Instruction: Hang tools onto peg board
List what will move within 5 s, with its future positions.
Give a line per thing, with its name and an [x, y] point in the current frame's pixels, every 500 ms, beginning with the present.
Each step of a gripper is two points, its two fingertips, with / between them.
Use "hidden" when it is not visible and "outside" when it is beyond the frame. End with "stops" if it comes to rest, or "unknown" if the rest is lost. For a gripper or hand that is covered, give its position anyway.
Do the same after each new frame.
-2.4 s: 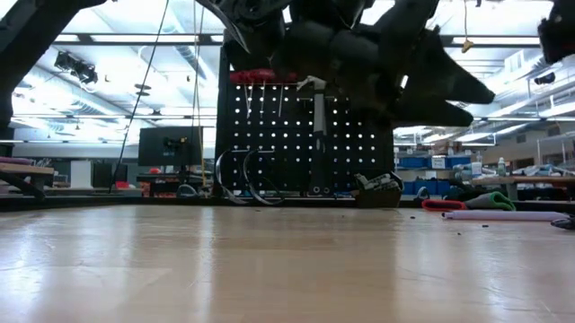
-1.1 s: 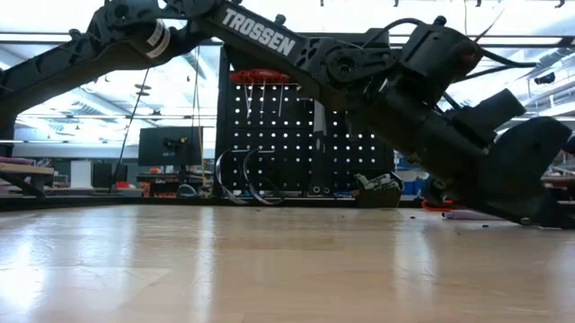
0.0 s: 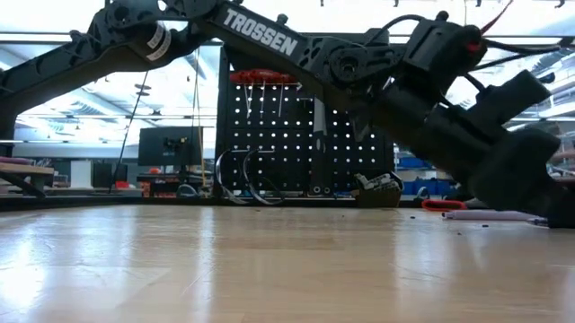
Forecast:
black and clear pen: [559, 223] [563, 223] [564, 223] hidden [566, 223] [560, 224] [512, 222] [458, 218] [450, 218] stops
robot's left gripper: outside [547, 258]/[551, 260] [495, 222]/[496, 222] [557, 207]/outside [541, 235]/[558, 240] [553, 238]/[555, 239] [447, 215]/[448, 215] [398, 197]/[398, 197] [370, 147]/[370, 147] [358, 71]/[358, 71] [364, 136]/[365, 134]
robot's right gripper: outside outside outside outside outside outside outside outside outside outside [469, 87]/[471, 88]

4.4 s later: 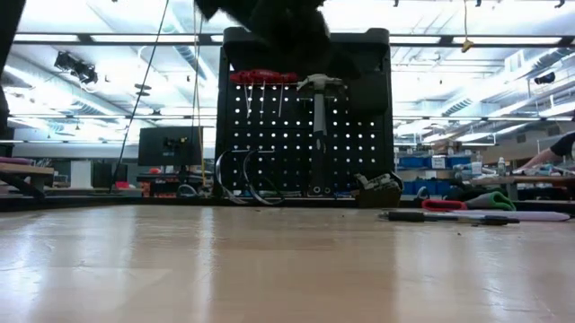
black and clear pen: [448, 218] [448, 218] [448, 218] [448, 218] [448, 215] [448, 209] [448, 209] [448, 209] [445, 199] [437, 160] [425, 107]
robot's left gripper: [358, 73]/[358, 73] [366, 128]/[367, 127] [369, 137]/[373, 133] [376, 148]/[381, 144] [380, 155]/[384, 151] [383, 151]/[386, 148] [404, 192]/[407, 196] [401, 199]/[401, 207] [398, 212]/[398, 214] [390, 200]/[390, 202] [392, 133]/[393, 133]
robot's right gripper: outside [447, 57]/[448, 60] [506, 149]/[508, 150] [503, 203]/[504, 205] [516, 237]/[516, 236] [517, 239]/[517, 239] [516, 240]/[516, 239] [509, 238]/[510, 237] [506, 235]/[506, 235] [474, 129]/[473, 135] [485, 54]/[481, 72]

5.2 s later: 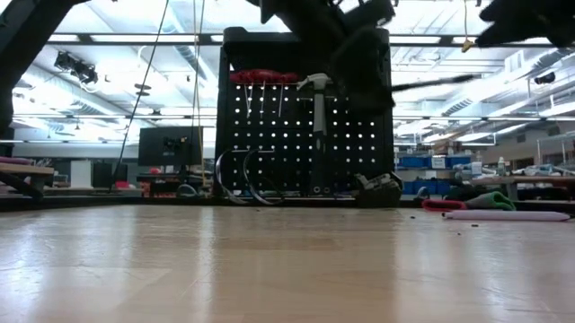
black and clear pen: [420, 85] hidden hidden hidden hidden hidden hidden [370, 5] [374, 26] [369, 70] [367, 84]
robot's left gripper: [390, 105]/[391, 106] [400, 16]/[402, 16] outside outside outside outside [332, 1]/outside [346, 13]/[364, 9] [337, 81]/[347, 64] [316, 105]/[324, 90] [315, 119]/[322, 118]
robot's right gripper: [485, 23]/[480, 46] outside outside outside outside outside outside outside [367, 8]/[369, 9] [367, 53]/[369, 53] [360, 57]/[375, 57]

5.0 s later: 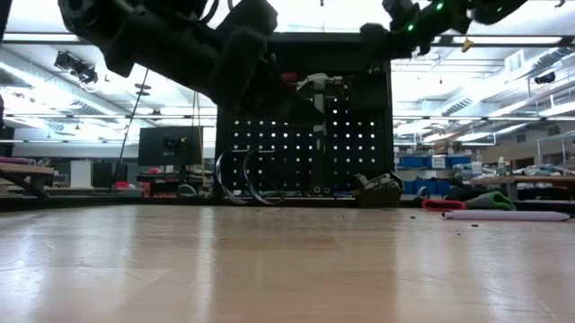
pink pen: [506, 215] [506, 215] [506, 215] [506, 215] [502, 215] [463, 184] [394, 97] [354, 23] hidden hidden [349, 16]
robot's left gripper: [315, 119]/[322, 118] [322, 122]/[328, 121] [317, 136]/[323, 132] [317, 131]/[323, 119] [325, 111]/[332, 95] [325, 110]/[331, 98] [325, 106]/[334, 88] [330, 43]/[340, 18] [373, 10]/[375, 5] [371, 30]/[372, 29] [370, 47]/[371, 45]
robot's right gripper: [360, 57]/[375, 57] [387, 35]/[400, 40] [470, 131]/[473, 140] [516, 196]/[508, 192] [481, 233]/[474, 229] [423, 219]/[423, 218] [330, 103]/[331, 105] outside outside outside outside

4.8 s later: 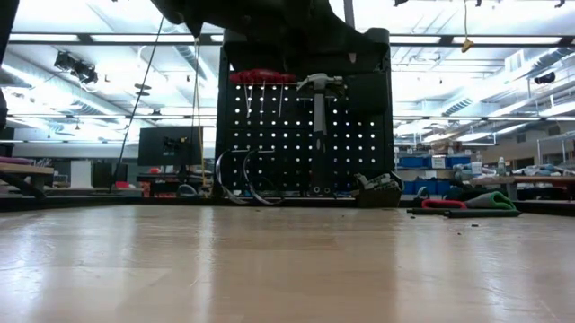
pink pen: [349, 16] [349, 16] [350, 21] [379, 32] [363, 19] [366, 68] [367, 81] stops
robot's left gripper: [369, 48]/[370, 46] [367, 51]/[368, 49] [363, 50]/[368, 44] [333, 29]/[343, 16] [328, 46]/[336, 29] [327, 52]/[335, 36] [327, 56]/[335, 41] [319, 93]/[324, 81] [321, 72]/[328, 67] [373, 133]/[381, 126] [400, 117]/[406, 111]
robot's right gripper: outside outside outside [368, 3]/[371, 4] outside [355, 48]/[358, 46] [355, 35]/[367, 31] [393, 11]/[407, 9] [432, 26]/[434, 44] [498, 131]/[502, 135] [558, 186]/[559, 185]

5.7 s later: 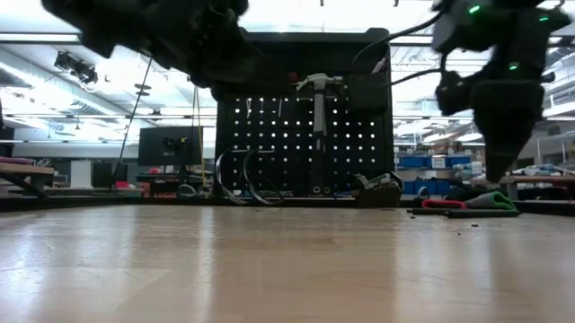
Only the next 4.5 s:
black marker: [482, 214] [482, 214] [482, 214] [467, 210] [392, 133] [382, 112] [373, 91] [367, 82] stops
robot's left gripper: [290, 91]/[289, 78] [254, 90]/[251, 78] [247, 100]/[244, 88] [248, 99]/[246, 86] [250, 92]/[249, 76] [256, 77]/[255, 59] [255, 81]/[255, 67] stops
robot's right gripper: [492, 181]/[494, 182] [479, 207]/[471, 204] [483, 223]/[471, 220] [446, 212]/[444, 211] [361, 111]/[361, 113] [343, 13]/[344, 14] [345, 24]/[346, 23] [347, 65]/[355, 61] [366, 22]/[376, 23] [444, 155]/[443, 155]

